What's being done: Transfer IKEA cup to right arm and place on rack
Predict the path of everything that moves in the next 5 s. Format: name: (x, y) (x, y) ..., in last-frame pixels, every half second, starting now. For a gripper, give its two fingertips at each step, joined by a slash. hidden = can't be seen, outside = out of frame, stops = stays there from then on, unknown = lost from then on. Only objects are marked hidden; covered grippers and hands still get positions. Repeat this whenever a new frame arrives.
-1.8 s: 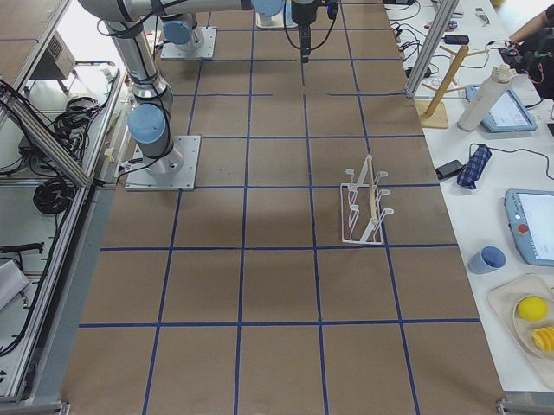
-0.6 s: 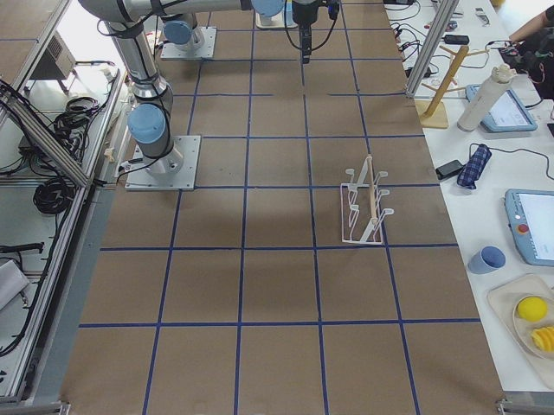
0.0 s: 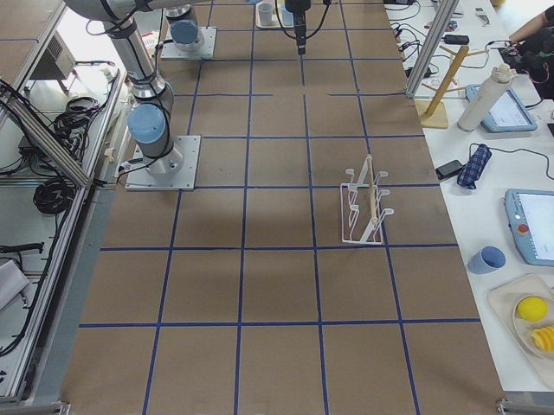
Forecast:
robot gripper: (301, 55)/(301, 50) (306, 80)/(306, 74) (310, 103)/(309, 96) (301, 93)/(300, 87) (292, 84)/(291, 78) (292, 68)/(289, 63) (298, 48)/(294, 44) (299, 38)/(293, 36) stops

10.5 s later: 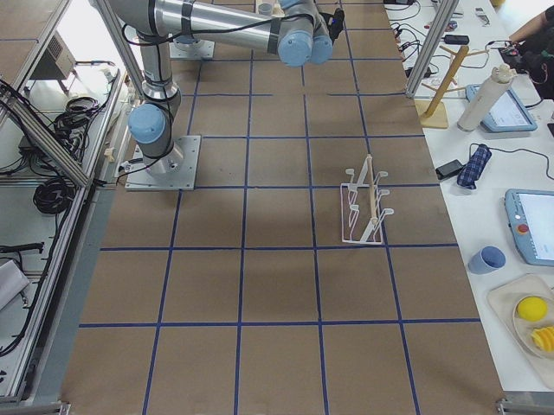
light blue cup: hidden hidden hidden (313, 83) (325, 111) (338, 139) (346, 157) (349, 165) (351, 173) (350, 177) (347, 179)
robot gripper: (310, 36)/(305, 33) (315, 53)/(311, 49) (320, 71)/(317, 66) (326, 90)/(324, 85) (337, 116)/(335, 110) (347, 142)/(346, 136) (355, 159)/(354, 153) (360, 167)/(358, 161) (364, 174)/(362, 168) (361, 166)/(360, 160) (350, 143)/(349, 137)

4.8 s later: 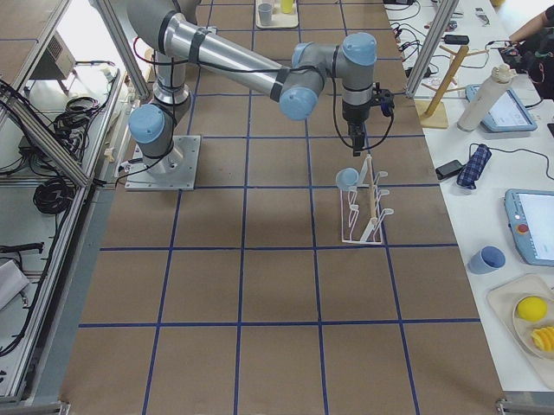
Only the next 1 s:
robot gripper: (357, 156)/(357, 150) (332, 113)/(332, 107) (307, 69)/(307, 64)

